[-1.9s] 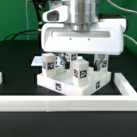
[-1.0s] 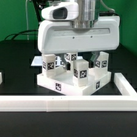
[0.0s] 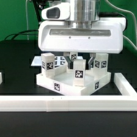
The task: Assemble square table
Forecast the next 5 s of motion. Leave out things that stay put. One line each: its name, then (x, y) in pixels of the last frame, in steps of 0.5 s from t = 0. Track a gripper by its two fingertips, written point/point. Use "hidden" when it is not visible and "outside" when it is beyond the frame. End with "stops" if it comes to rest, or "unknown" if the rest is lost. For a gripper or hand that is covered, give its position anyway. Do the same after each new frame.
white square tabletop with attached legs: (73, 79) (71, 79) (69, 80) (70, 80) (70, 80) (70, 80) (70, 80) (69, 80) (69, 80) (69, 80) (70, 80)
white table leg with tags: (79, 73) (82, 74) (86, 74) (87, 74) (87, 74) (87, 74) (87, 74) (86, 74) (85, 74) (86, 74) (88, 74)
gripper: (74, 68)/(85, 69) (76, 69)/(85, 70) (81, 68)/(87, 71) (80, 67)/(89, 72) (79, 68)/(99, 72) (76, 69)/(101, 71) (74, 70)/(99, 69) (78, 70)/(93, 69) (80, 70)/(91, 69) (79, 70)/(91, 70) (84, 69)/(93, 71)

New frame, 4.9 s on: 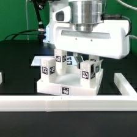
white square tabletop with attached legs: (70, 80) (71, 80) (70, 81) (70, 81) (70, 81) (70, 81) (70, 81) (70, 81) (71, 81) (73, 80) (78, 79)
white table leg with tags: (88, 74) (89, 74) (91, 74) (91, 74) (91, 74) (91, 74) (91, 74) (90, 74) (89, 74) (88, 74) (87, 74)
gripper: (83, 69)/(93, 71) (86, 69)/(92, 72) (88, 68)/(93, 72) (85, 67)/(100, 73) (81, 68)/(103, 72) (79, 69)/(104, 69) (78, 70)/(102, 68) (84, 70)/(95, 69) (82, 70)/(94, 69) (83, 69)/(94, 70) (85, 68)/(93, 71)

